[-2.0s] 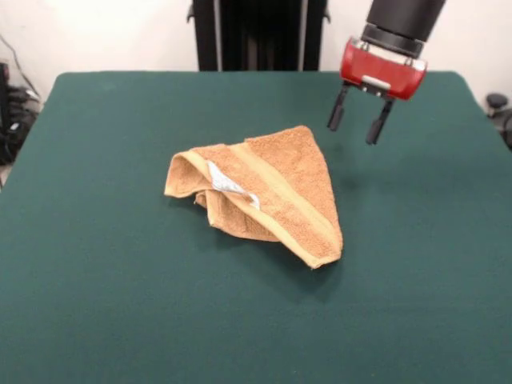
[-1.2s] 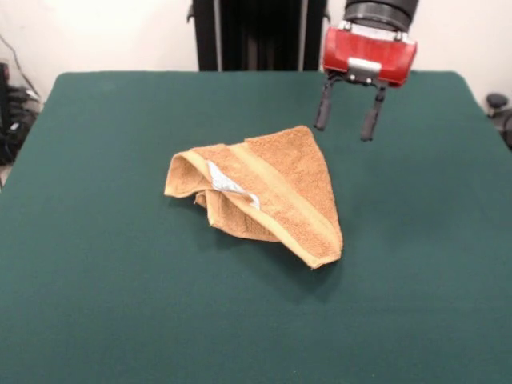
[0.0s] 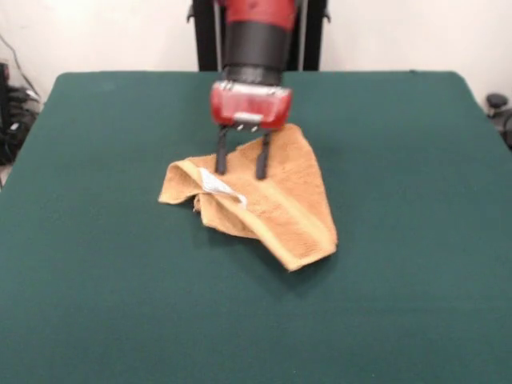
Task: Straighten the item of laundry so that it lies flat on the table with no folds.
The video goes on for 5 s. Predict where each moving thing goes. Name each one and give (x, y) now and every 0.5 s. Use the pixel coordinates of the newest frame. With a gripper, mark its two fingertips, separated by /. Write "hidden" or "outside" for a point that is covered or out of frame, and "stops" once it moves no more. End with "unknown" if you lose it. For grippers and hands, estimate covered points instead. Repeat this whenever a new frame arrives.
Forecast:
orange towel: (262, 196) (257, 208) (259, 211) (260, 216) (285, 229) (323, 245) (358, 248) (376, 241) (374, 226) (373, 226) (371, 223)
red robot gripper with black fingers: (220, 173)/(261, 178) (212, 188)/(250, 193) (216, 190)/(253, 195) (219, 194)/(251, 199) (247, 201)/(276, 206) (286, 209)/(315, 213) (320, 210)/(348, 214) (347, 202)/(378, 204) (368, 179)/(404, 176) (356, 171)/(392, 169) (347, 170)/(383, 169)

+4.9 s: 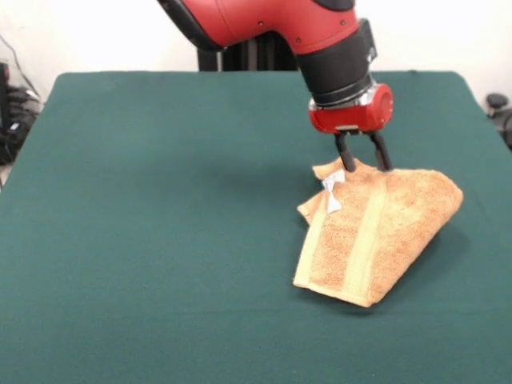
red robot gripper with black fingers: (350, 171)/(386, 170) (333, 167)/(369, 166) (312, 162)/(349, 161) (295, 160)/(331, 160) (280, 164)/(312, 166) (288, 167)/(319, 168) (294, 167)/(324, 168) (304, 164)/(332, 163) (313, 159)/(323, 158) (303, 159)/(318, 158) (291, 160)/(322, 160)

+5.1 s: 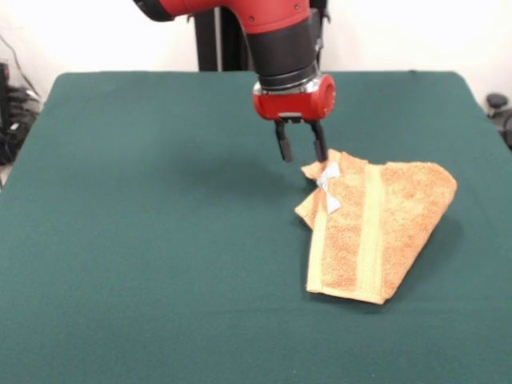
orange towel: (370, 220) (370, 220) (373, 221) (376, 220) (382, 219) (386, 219) (387, 219) (388, 218) (387, 218) (387, 218) (393, 219)
red robot gripper with black fingers: (288, 161)/(323, 161) (294, 174)/(330, 173) (313, 181)/(346, 175) (326, 182)/(357, 173) (339, 179)/(369, 171) (346, 175)/(369, 169) (355, 170)/(368, 166) (359, 166)/(369, 164) (358, 166)/(368, 163) (357, 166)/(367, 163) (369, 164)/(378, 162)

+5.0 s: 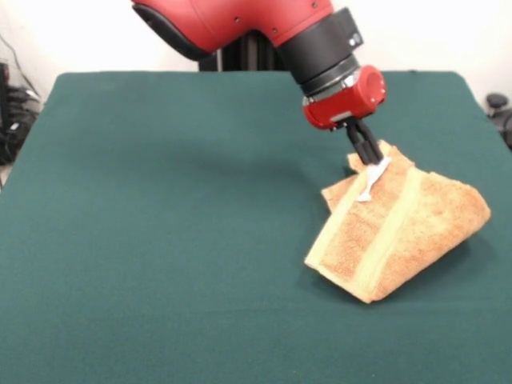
orange towel: (393, 219) (402, 217) (402, 214) (402, 213) (402, 213) (401, 215) (395, 219) (398, 220) (398, 220) (398, 220) (405, 219)
red robot gripper with black fingers: (369, 164)/(378, 162) (397, 161)/(406, 158) (412, 154)/(428, 148) (416, 152)/(440, 143) (400, 158)/(434, 150) (370, 159)/(410, 155) (329, 158)/(372, 155) (292, 160)/(334, 160) (287, 184)/(327, 179) (297, 206)/(332, 196) (348, 201)/(378, 192)

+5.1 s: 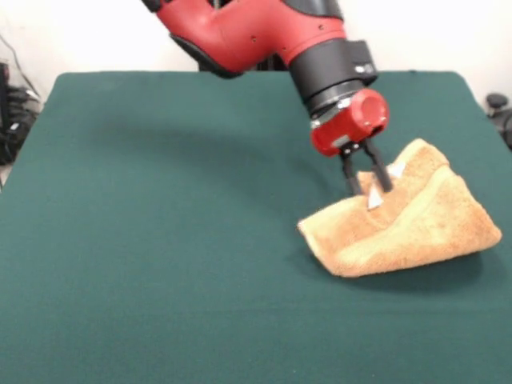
orange towel: (406, 218) (414, 210) (419, 200) (419, 198) (427, 183) (422, 196) stops
red robot gripper with black fingers: (359, 200)/(388, 190) (423, 175)/(451, 161) (451, 155)/(480, 142) (452, 150)/(481, 137) (472, 129)/(500, 114) (508, 95)/(510, 79) (476, 116)/(494, 102) (415, 152)/(458, 140) (333, 180)/(379, 173) (246, 216)/(292, 212) (266, 256)/(307, 245)

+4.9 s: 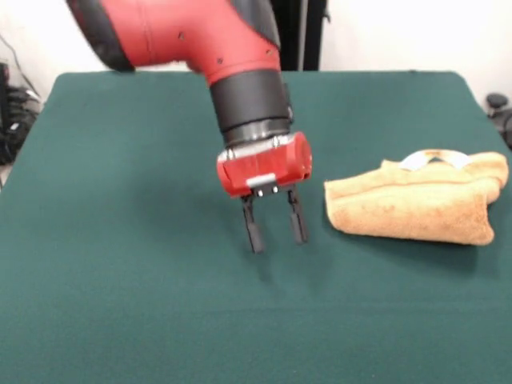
orange towel: (421, 198) (421, 198) (421, 198) (422, 198) (416, 196) (406, 195) (394, 193) (373, 190) (372, 192) (387, 185) (420, 166)
red robot gripper with black fingers: (258, 252)/(302, 242) (296, 270)/(324, 256) (401, 232)/(426, 220) (452, 213)/(486, 206) (434, 210)/(470, 212) (410, 216)/(451, 221) (385, 221)/(426, 230) (343, 220)/(376, 232) (317, 211)/(332, 225) (329, 195)/(342, 208) (364, 171)/(377, 183)

